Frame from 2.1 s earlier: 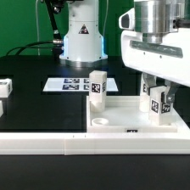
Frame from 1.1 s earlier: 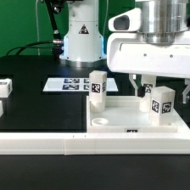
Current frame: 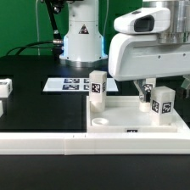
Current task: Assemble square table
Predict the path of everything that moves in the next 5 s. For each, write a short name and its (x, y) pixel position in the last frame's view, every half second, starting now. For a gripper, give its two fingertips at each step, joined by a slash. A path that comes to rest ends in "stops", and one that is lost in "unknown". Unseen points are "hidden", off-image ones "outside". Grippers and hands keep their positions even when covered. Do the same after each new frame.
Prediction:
white square tabletop: (130, 116) (130, 116) (129, 116) (120, 114) (118, 114) (116, 114) stops
white table leg: (162, 107) (163, 107) (161, 107) (150, 107) (147, 107) (145, 107) stops
gripper: (150, 101)/(178, 98) (156, 100)/(170, 98) (153, 99)/(169, 99) (142, 99)/(158, 101) (135, 95)/(161, 99) (126, 71)/(162, 73) (100, 69)/(136, 69) (76, 72)/(111, 71) (30, 78)/(62, 79) (31, 78)/(62, 80) (4, 81)/(32, 83)

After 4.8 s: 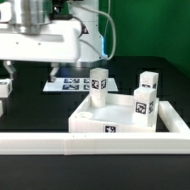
gripper: (18, 80)/(47, 82) outside/(22, 82) outside/(18, 83) outside/(11, 81) outside/(14, 86) outside/(19, 83) outside/(14, 78) outside/(13, 80) outside/(14, 81) outside/(14, 85) outside/(13, 86)

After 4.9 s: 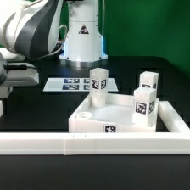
white table leg: (4, 88) (10, 80) (15, 73) (21, 66) (21, 69) (37, 67) (42, 70) (53, 70) (64, 71) (70, 73) (70, 71)
gripper: outside/(13, 86) outside/(8, 86) outside/(11, 81) (14, 64)/(26, 64) (12, 68)/(24, 68) (32, 65)/(45, 66) (34, 68)/(48, 68) (47, 66)/(61, 66) (58, 68)/(72, 69) (63, 69)/(78, 69) (62, 67)/(78, 67)

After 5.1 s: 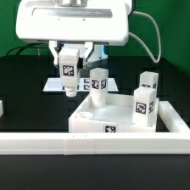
white table leg: (145, 107) (145, 107) (145, 107) (145, 107) (145, 107) (145, 107) (145, 107) (145, 107) (145, 106) (145, 104) (145, 103)
white table leg: (99, 86) (99, 86) (99, 86) (99, 86) (99, 86) (99, 86) (99, 86) (98, 86) (96, 85) (93, 85) (89, 85)
white table leg: (149, 90) (149, 90) (149, 90) (149, 90) (149, 90) (149, 90) (149, 90) (148, 89) (146, 89) (142, 87) (138, 86)
white table leg: (69, 71) (73, 76) (76, 81) (81, 86) (86, 90) (78, 89) (80, 91) (83, 93) (86, 97) (87, 99) (87, 100)
gripper: (62, 67)/(78, 67) (70, 71)/(85, 71) (68, 75)/(84, 76) (72, 82)/(88, 83) (79, 85)/(94, 86) (72, 84)/(88, 85) (72, 84)/(87, 86) (77, 88)/(92, 89) (82, 91)/(97, 92) (80, 95)/(95, 97) (74, 96)/(101, 99)

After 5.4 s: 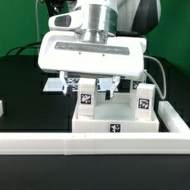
white table leg: (145, 103) (145, 103) (145, 103) (145, 103) (145, 103) (145, 103) (146, 103) (148, 100) (149, 96) (149, 94) (149, 94)
white table leg: (89, 85) (89, 85) (89, 85) (89, 85) (89, 85) (89, 85) (89, 85) (84, 85) (79, 86) (77, 87) (77, 87)
white table leg: (138, 86) (138, 86) (138, 86) (138, 86) (138, 86) (138, 86) (138, 86) (132, 84) (123, 82) (119, 81) (119, 81)
white table leg: (87, 100) (87, 100) (87, 100) (87, 100) (87, 100) (86, 100) (88, 100) (91, 100) (97, 101) (100, 101) (101, 101)
gripper: (71, 96)/(105, 99) (64, 80)/(99, 83) (71, 85)/(105, 86) (68, 90)/(102, 89) (69, 89)/(104, 89) (78, 90)/(94, 90) (79, 89)/(94, 90) (83, 89)/(96, 92) (91, 89)/(99, 94) (94, 88)/(103, 96) (88, 89)/(113, 96)

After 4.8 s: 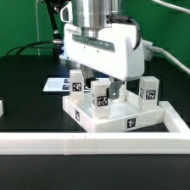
white square tabletop: (112, 111) (112, 111) (112, 111) (112, 111) (111, 111) (111, 111) (111, 110) (105, 110) stops
white table leg: (149, 94) (149, 94) (149, 94) (149, 94) (148, 95) (148, 95) (148, 94) (141, 90) (140, 89) stops
white table leg: (77, 87) (77, 87) (77, 87) (77, 87) (76, 87) (76, 87) (76, 87) (69, 90) (67, 91) stops
white table leg: (119, 81) (119, 81) (119, 81) (119, 81) (120, 82) (119, 81) (118, 81) (103, 80) (99, 80) stops
white table leg: (101, 101) (101, 101) (101, 101) (101, 101) (99, 101) (99, 101) (99, 102) (108, 102) (111, 102) stops
gripper: (91, 87)/(110, 97) (86, 90)/(116, 95) (83, 92)/(118, 93) (80, 95)/(114, 92) (89, 94)/(105, 93) (90, 94)/(105, 93) (93, 93)/(107, 95) (102, 93)/(114, 97) (107, 94)/(115, 98) (101, 93)/(127, 99) (97, 95)/(130, 98)

